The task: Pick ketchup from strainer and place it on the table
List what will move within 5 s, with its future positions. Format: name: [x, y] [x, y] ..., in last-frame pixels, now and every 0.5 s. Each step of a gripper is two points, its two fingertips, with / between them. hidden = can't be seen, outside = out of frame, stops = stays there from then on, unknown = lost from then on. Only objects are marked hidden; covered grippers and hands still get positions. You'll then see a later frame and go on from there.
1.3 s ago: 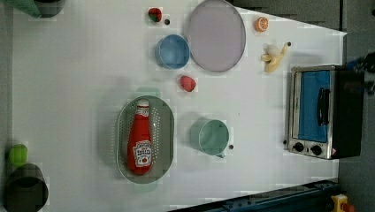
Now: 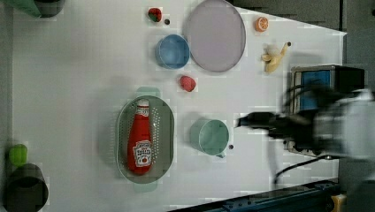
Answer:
red ketchup bottle: [140, 139] [140, 139] [140, 139] [141, 139] [152, 138] [162, 138] [183, 133] [233, 114] [284, 95] [272, 98] [249, 105]
black robot gripper: [237, 123]/[258, 125] [167, 144]/[191, 146] [147, 144]/[170, 146] [129, 144]/[152, 145] [138, 145]/[161, 146] [147, 145]/[169, 147] [167, 140]/[188, 144] [218, 120]/[239, 124] [270, 99]/[291, 105] [260, 102]/[279, 108] [237, 110]/[254, 114]

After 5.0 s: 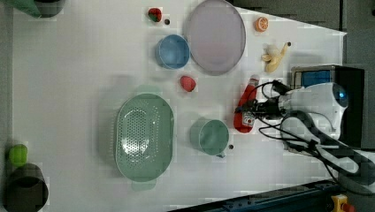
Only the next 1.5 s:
black robot gripper: [236, 111]/[253, 115] [237, 114]/[256, 119] [286, 95]/[306, 108] outside

